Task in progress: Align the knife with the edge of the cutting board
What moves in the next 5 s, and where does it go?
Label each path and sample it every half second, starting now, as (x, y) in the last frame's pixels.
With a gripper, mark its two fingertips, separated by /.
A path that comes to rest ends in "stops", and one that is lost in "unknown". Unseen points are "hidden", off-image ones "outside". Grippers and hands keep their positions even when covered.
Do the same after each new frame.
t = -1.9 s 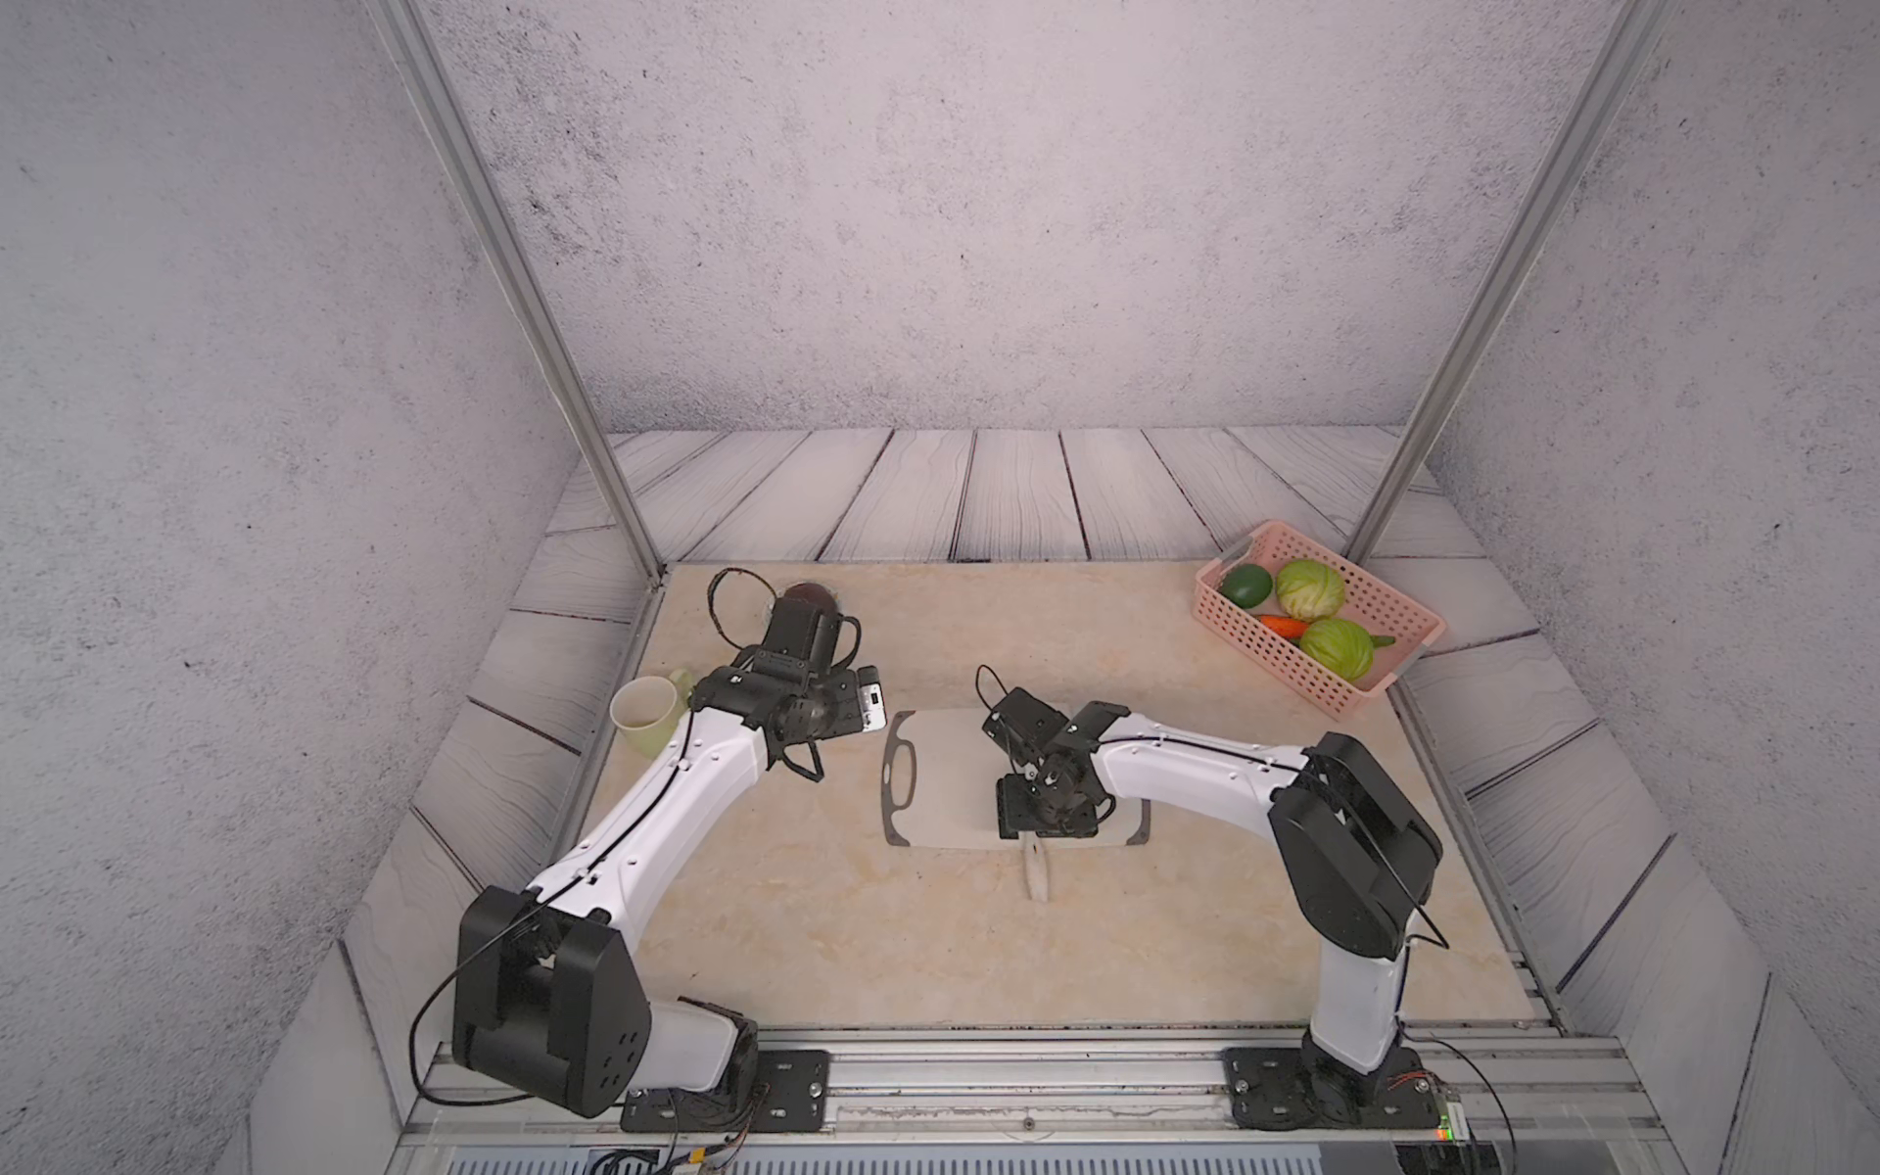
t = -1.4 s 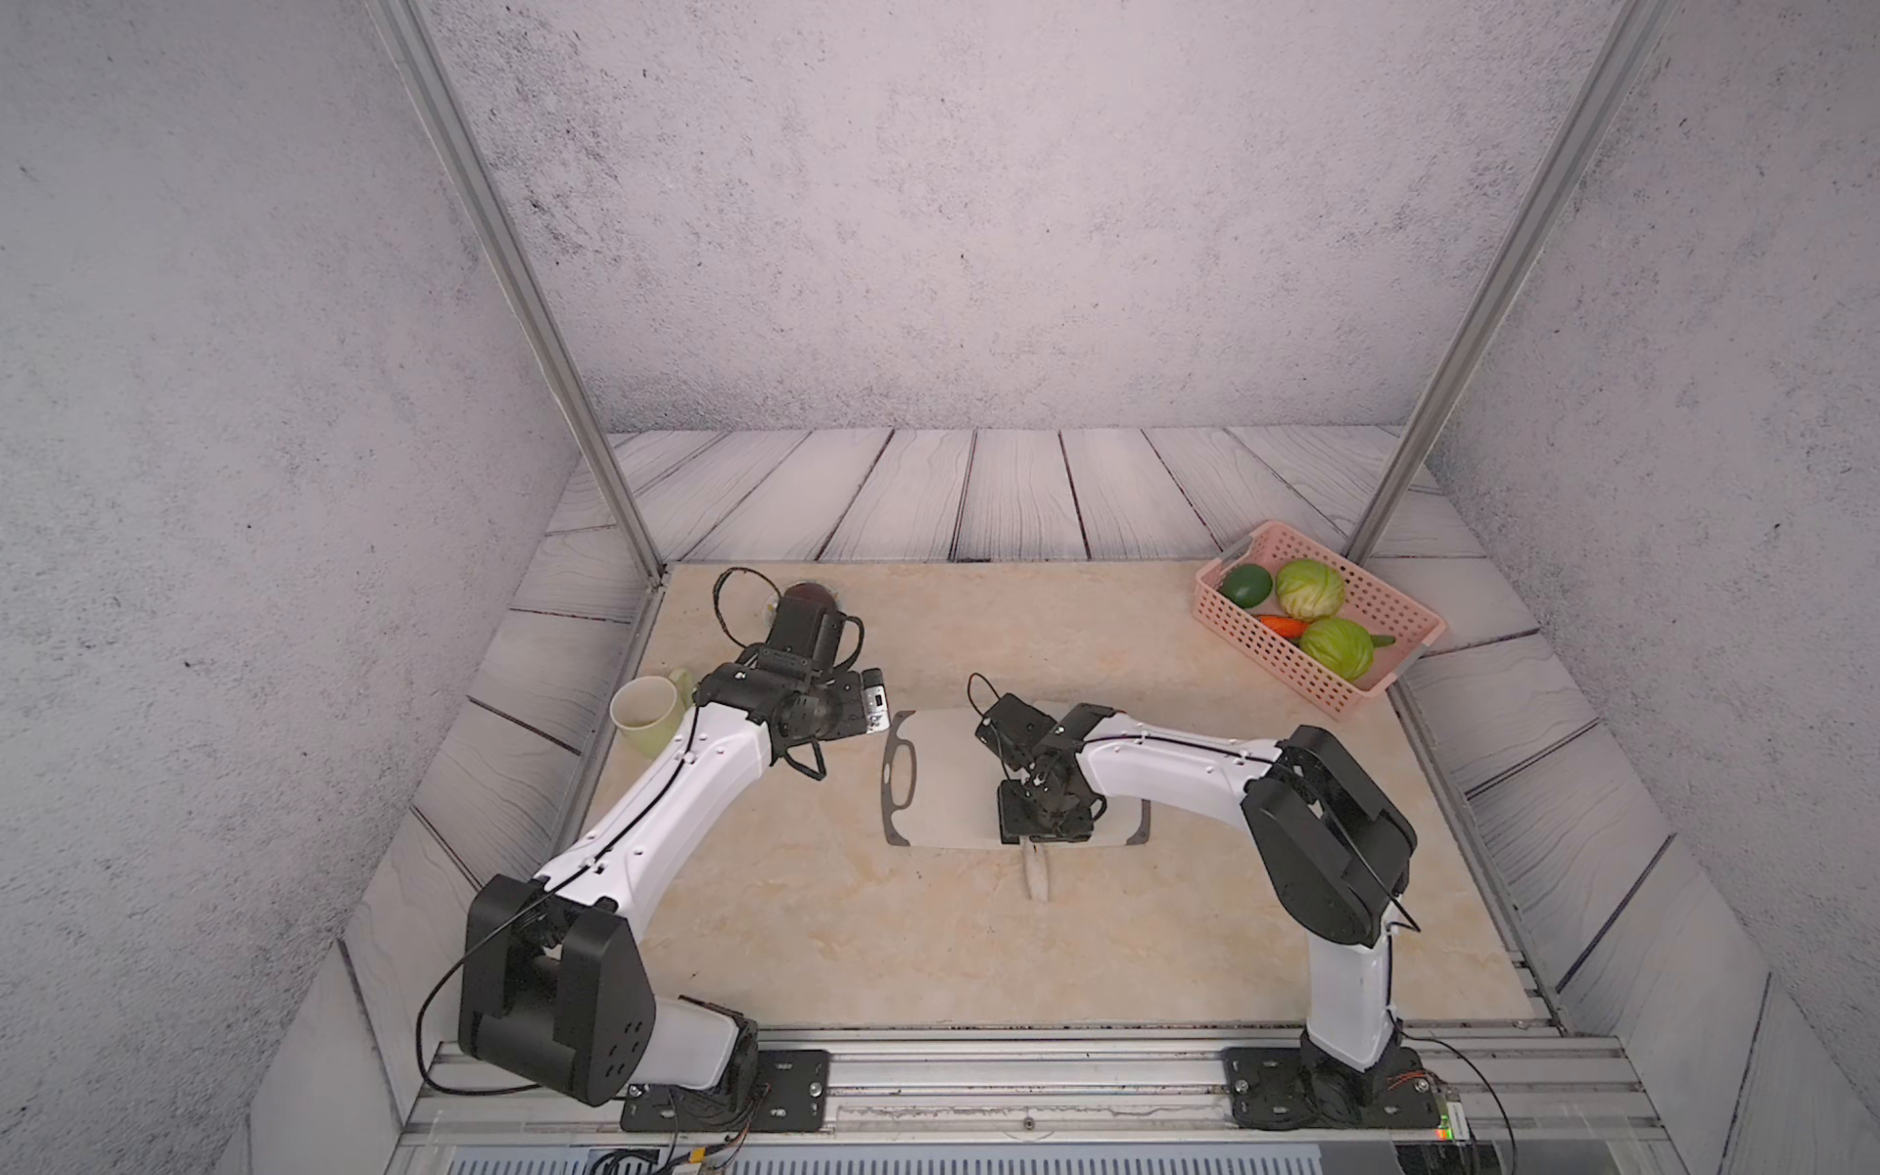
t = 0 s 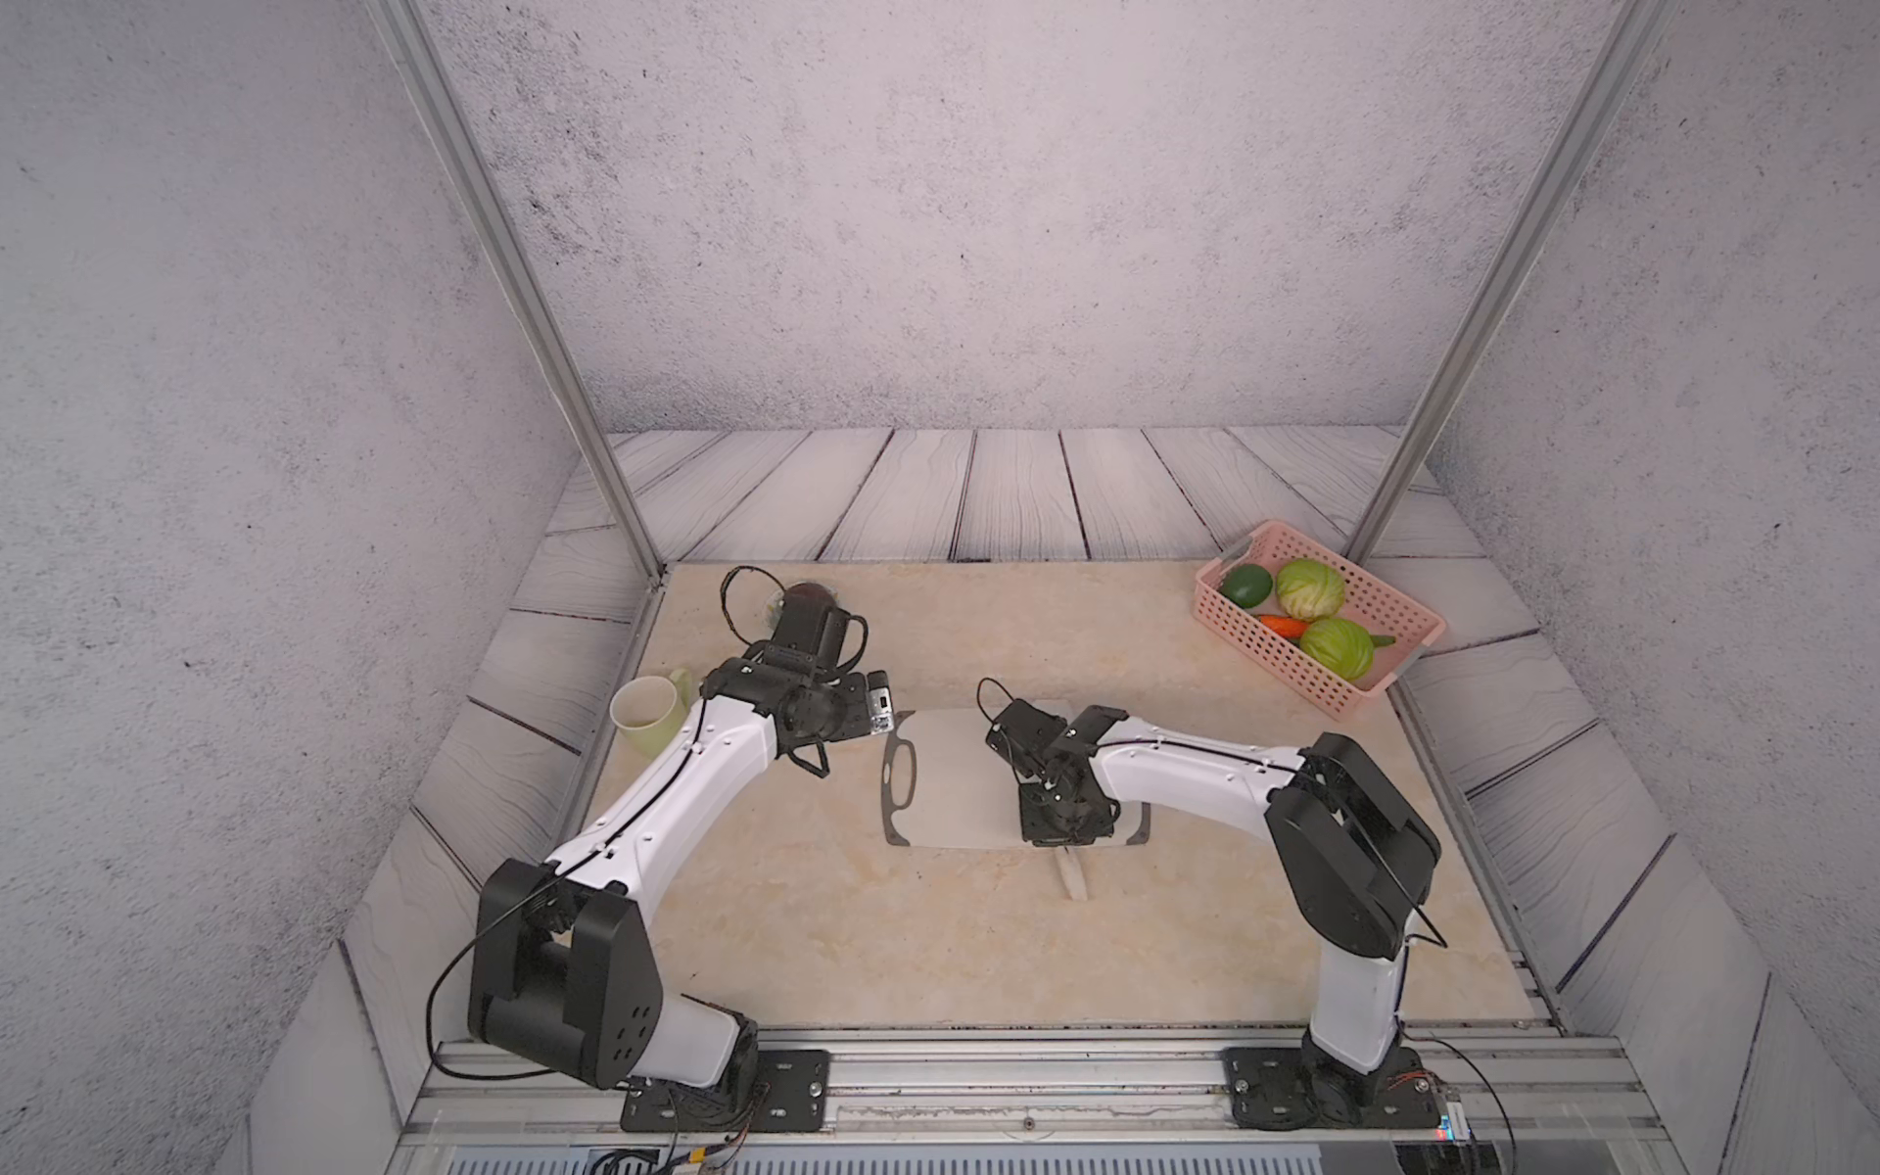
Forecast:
white kitchen knife: (1063, 790) (1080, 810) (1085, 822) (1089, 822) (1092, 822) (1095, 815) (1097, 811) (1099, 813) (1101, 820) (1104, 814) (1108, 805)
robot's right gripper: (1049, 834)/(1064, 833) (1071, 854)/(1086, 854) (1062, 859)/(1097, 858) (1071, 875)/(1101, 875) (1074, 873)/(1090, 873) (1078, 865)/(1093, 865) (1080, 860)/(1095, 859) stops

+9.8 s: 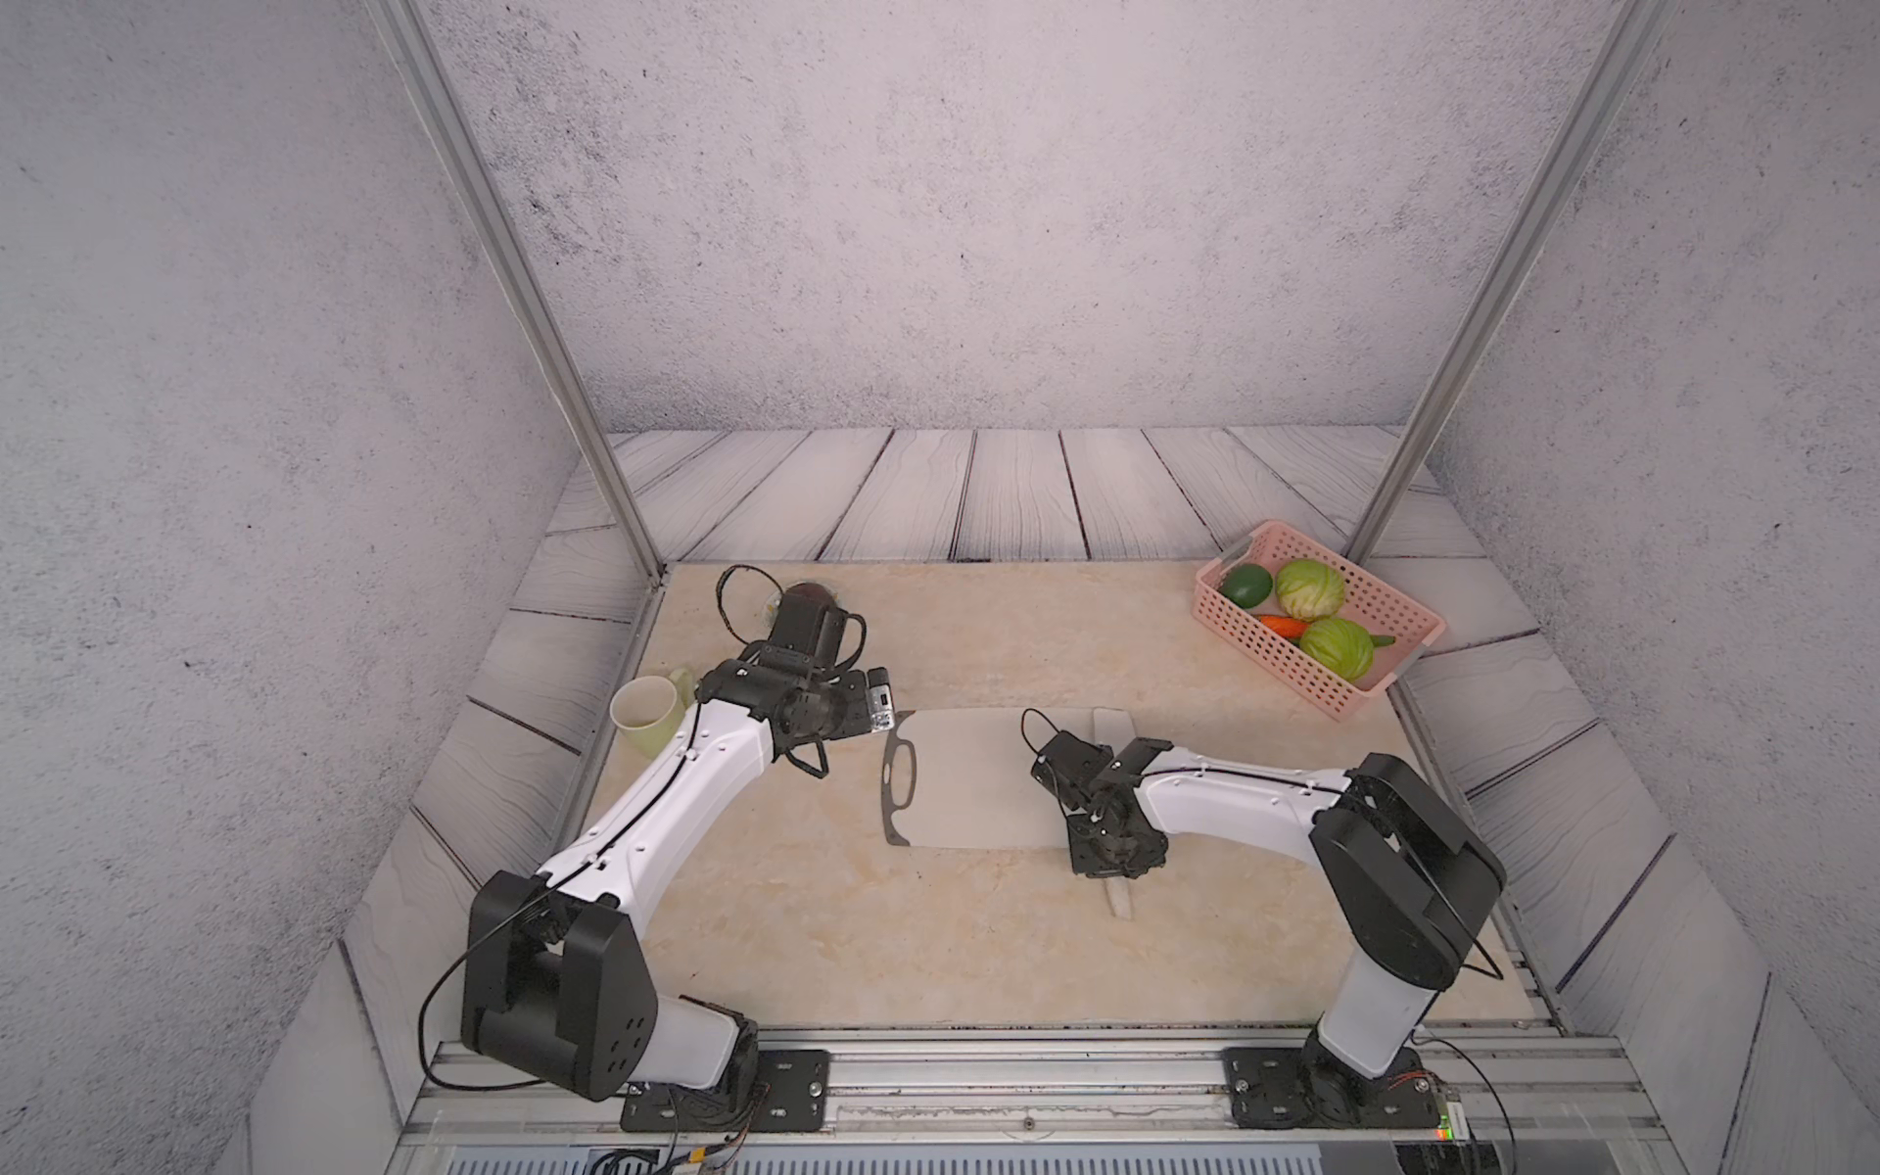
robot's right gripper: (1102, 862)/(1120, 860) (1102, 862)/(1120, 860) (1104, 861)/(1123, 859) (1105, 860)/(1123, 859) (1104, 857)/(1122, 856) (1104, 857)/(1122, 856) (1101, 857)/(1122, 856) (1099, 859)/(1127, 857) (1079, 848)/(1144, 843) (1084, 808)/(1162, 805) (1165, 739)/(1239, 761)

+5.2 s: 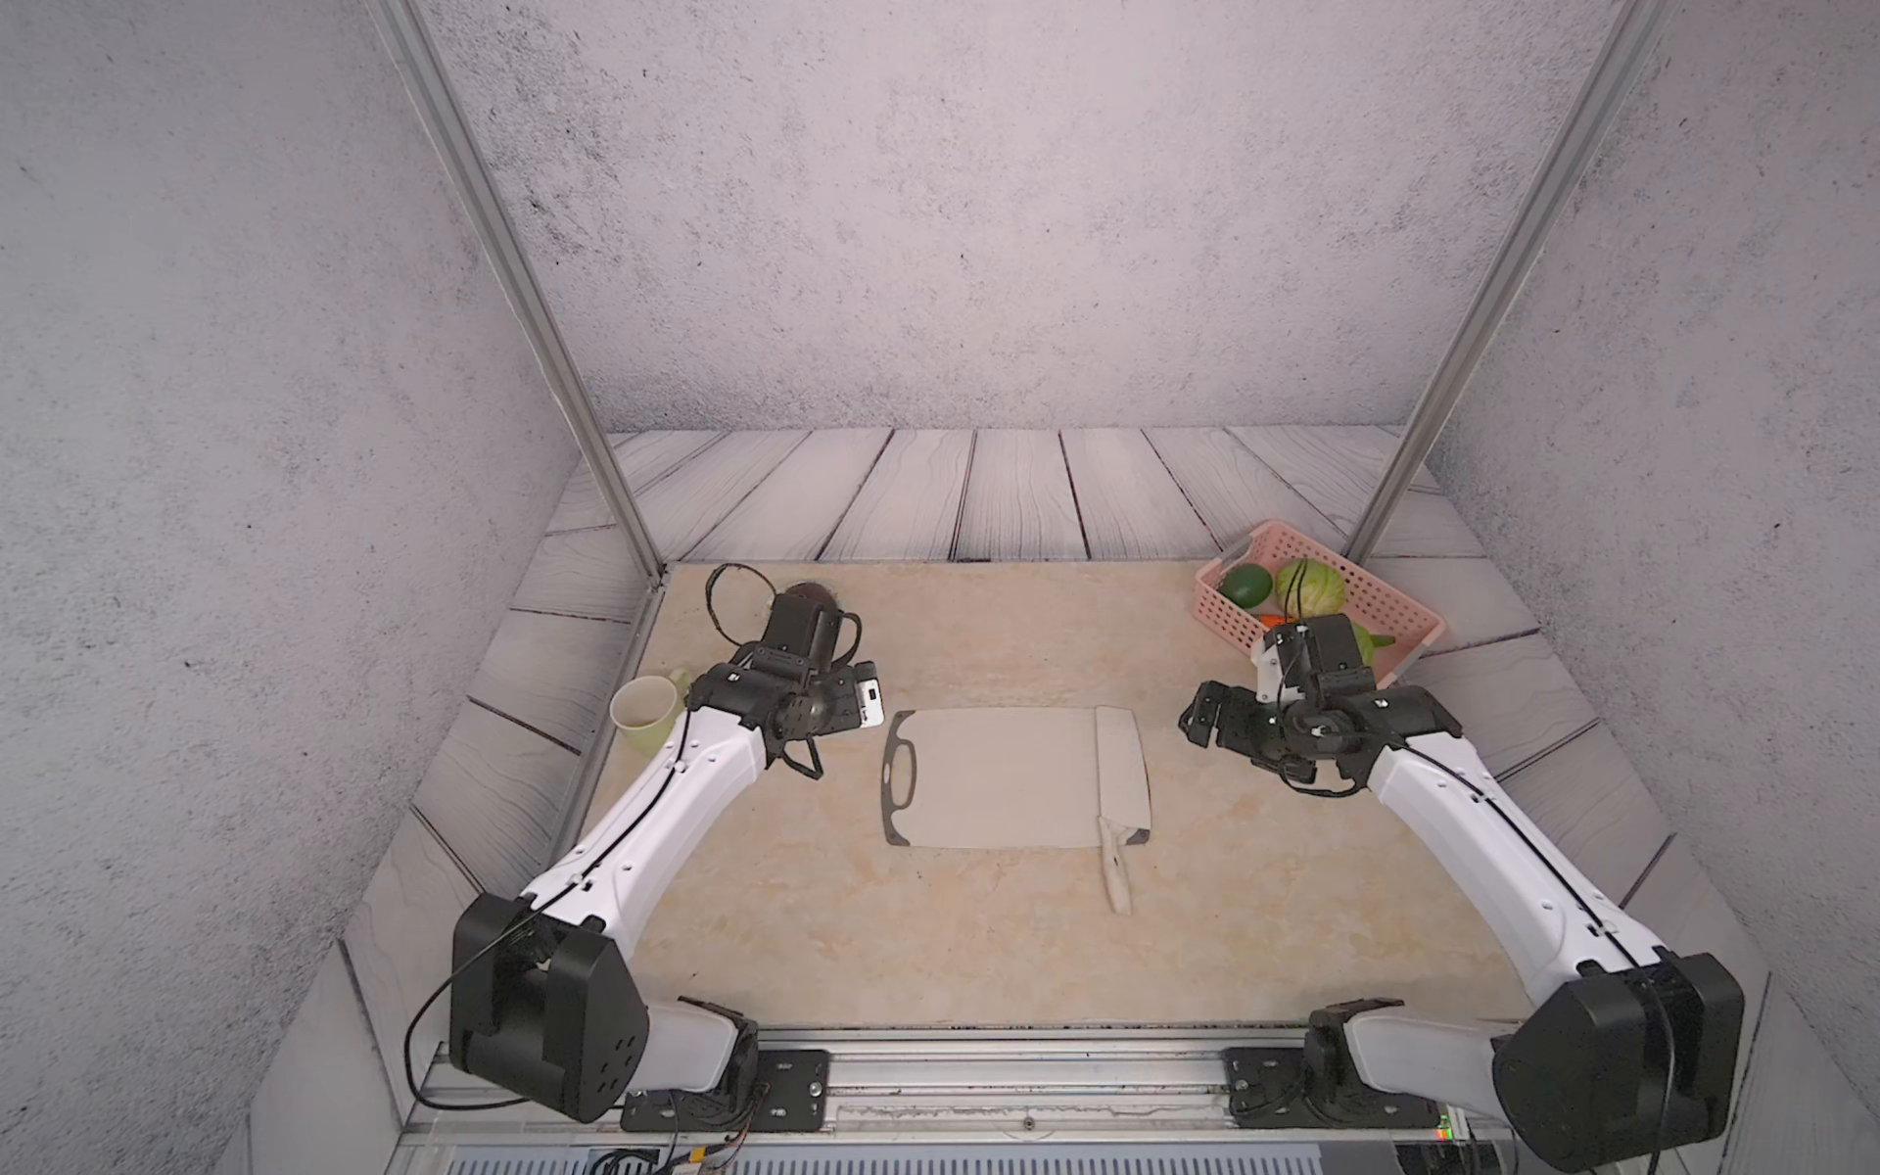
robot's left gripper: (792, 711)/(868, 695) (735, 700)/(817, 680) (690, 705)/(772, 678) (647, 759)/(722, 723) (651, 754)/(725, 726) (691, 730)/(766, 716) (703, 726)/(775, 715) stops
robot's right gripper: (1180, 721)/(1251, 748) (1217, 677)/(1283, 712) (1269, 685)/(1334, 729) (1290, 680)/(1355, 727) (1300, 706)/(1369, 749) (1301, 711)/(1373, 748) (1281, 717)/(1353, 743) (1230, 714)/(1303, 721) stops

